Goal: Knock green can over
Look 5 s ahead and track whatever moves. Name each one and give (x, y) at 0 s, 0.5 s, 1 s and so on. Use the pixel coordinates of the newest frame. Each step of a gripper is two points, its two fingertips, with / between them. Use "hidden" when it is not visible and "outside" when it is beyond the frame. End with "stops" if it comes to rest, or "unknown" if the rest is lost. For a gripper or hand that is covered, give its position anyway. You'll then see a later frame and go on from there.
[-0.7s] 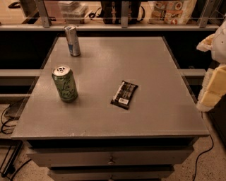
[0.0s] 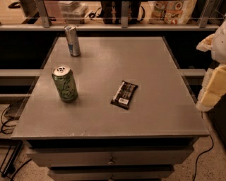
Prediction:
robot gripper: (197, 47)/(201, 107) (185, 43)/(188, 99) (163, 39)/(167, 95) (143, 38)/(150, 93) (139, 41)/(145, 94) (123, 45)/(127, 95) (106, 50)/(109, 96) (92, 53)/(93, 97) (81, 54)/(81, 97) (69, 58)/(70, 100) (62, 65)/(63, 101)

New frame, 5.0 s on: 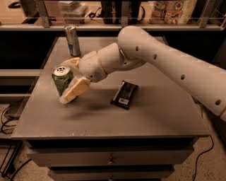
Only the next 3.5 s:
green can: (65, 84) (66, 85) (74, 81) (89, 74) (102, 69) (111, 68) (110, 69) (103, 77)
robot gripper: (62, 65)/(63, 101) (63, 71)/(61, 95) (71, 69)/(69, 90) (85, 62)/(84, 83) (98, 57)/(99, 79) (106, 58)/(109, 77) (106, 61)/(110, 80) (101, 58)/(110, 87)

